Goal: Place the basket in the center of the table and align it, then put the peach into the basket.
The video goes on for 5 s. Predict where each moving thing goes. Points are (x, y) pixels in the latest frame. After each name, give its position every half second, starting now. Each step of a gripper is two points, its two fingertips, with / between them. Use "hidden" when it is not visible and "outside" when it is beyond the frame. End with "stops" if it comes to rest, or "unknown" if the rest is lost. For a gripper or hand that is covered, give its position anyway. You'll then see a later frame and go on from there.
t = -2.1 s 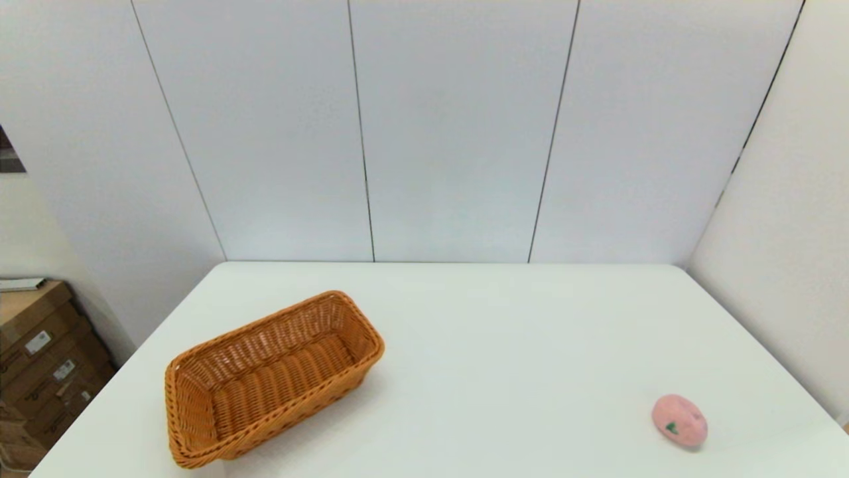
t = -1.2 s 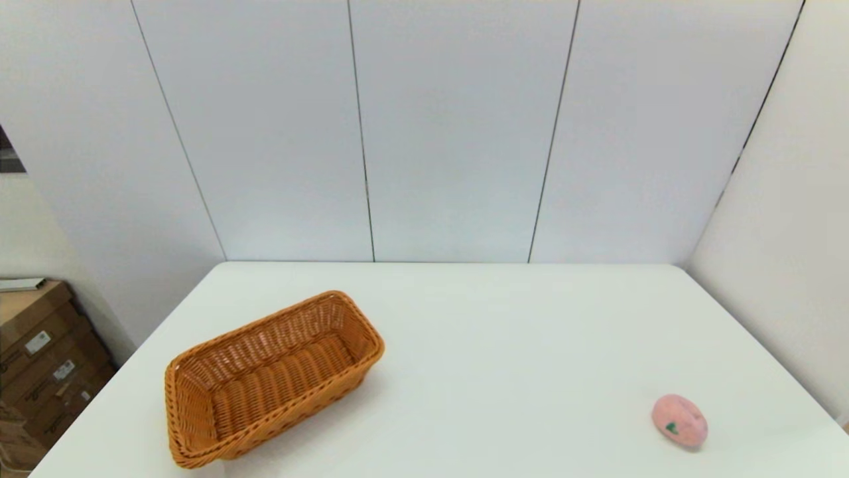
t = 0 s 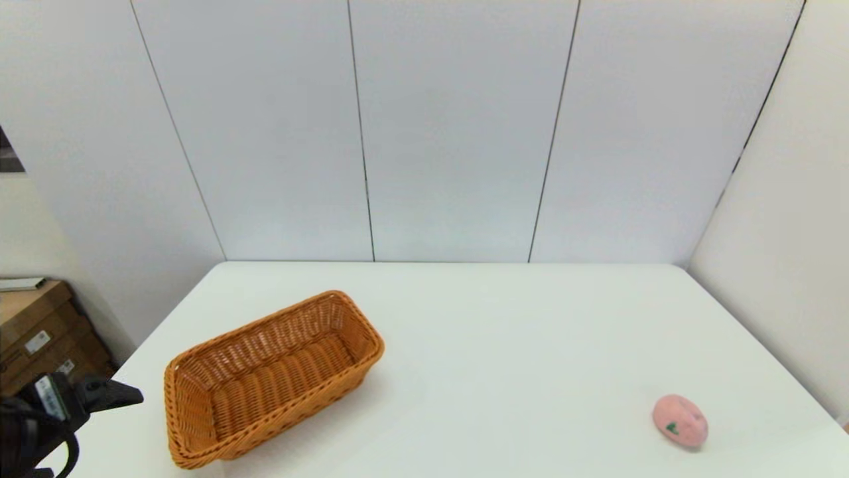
brown wicker basket: (272, 378) (272, 378) (272, 378) (272, 378) (270, 365) (275, 352) (333, 348) (403, 369) (438, 384) (450, 378) (454, 387)
left gripper: (143, 397)/(53, 473) (188, 420)/(95, 474) (223, 395)/(154, 462) (225, 389)/(166, 450) (211, 401)/(186, 424) (211, 392)/(199, 400) (255, 370)/(244, 377) (314, 373)/(302, 379) (352, 378)/(342, 384) (372, 372)/(362, 378) (377, 381)/(366, 387)

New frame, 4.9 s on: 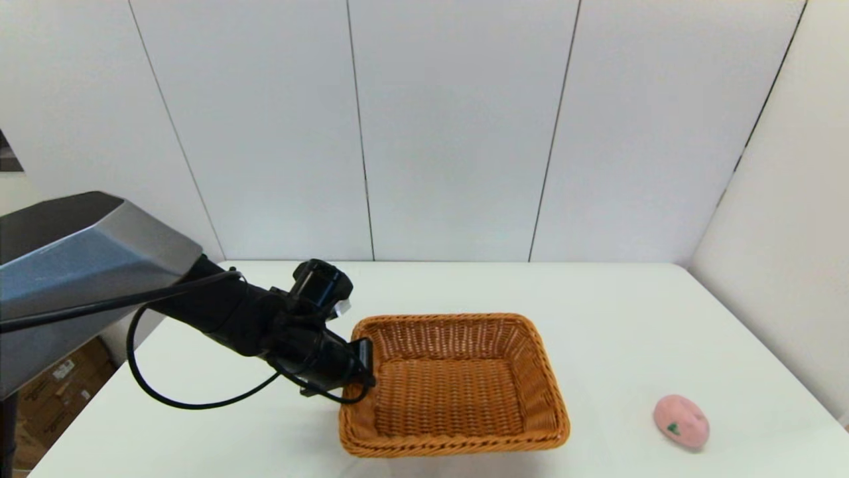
left gripper: (377, 381)/(366, 386) (377, 382)/(366, 388) (379, 382)/(368, 388) (385, 387)/(362, 395) (392, 387)/(352, 398) (382, 344)/(330, 359) (350, 271)/(279, 291) (183, 298)/(118, 322) (44, 328)/(0, 356) outside outside

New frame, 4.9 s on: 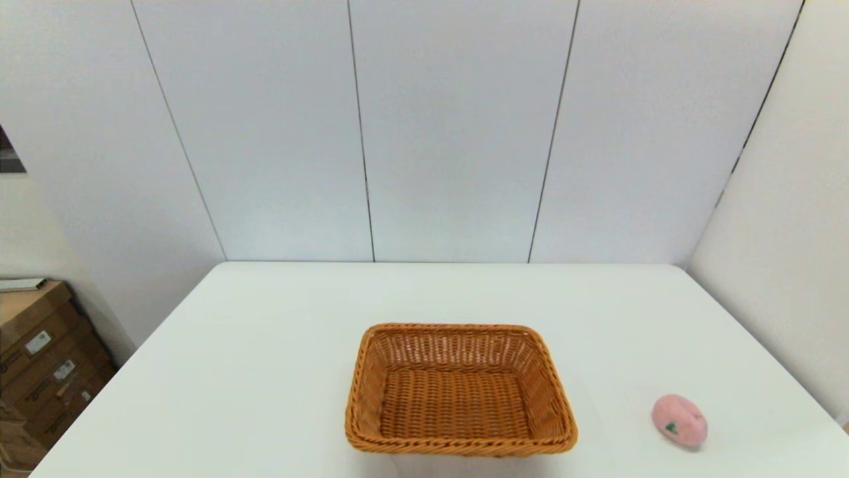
pink peach: (681, 421) (681, 421) (681, 421) (681, 421) (681, 421) (681, 421) (681, 421) (681, 421) (672, 412) (641, 377) (610, 343)
right gripper: outside outside outside outside (765, 450)/(836, 471) (713, 434)/(773, 435) (656, 417)/(704, 398) (652, 414)/(694, 396) (647, 405)/(685, 389) (621, 371)/(659, 359) (595, 337)/(632, 328)

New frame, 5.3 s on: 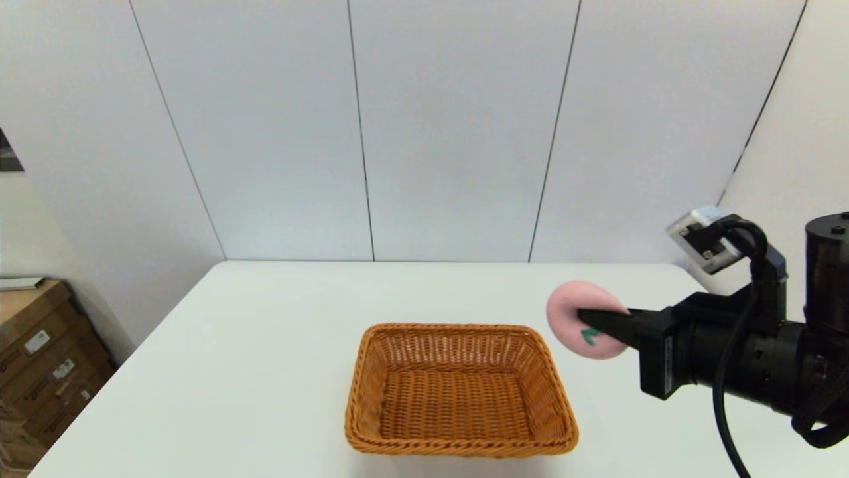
pink peach: (589, 320) (508, 328) (476, 364) (465, 406) (469, 397) (474, 388) stops
right gripper: (577, 315)/(614, 308) (498, 322)/(531, 313) (467, 357)/(497, 344) (456, 368)/(489, 343) (550, 325)/(608, 303) (644, 283)/(726, 264) (762, 325)/(829, 313) (824, 381)/(848, 385) outside outside outside

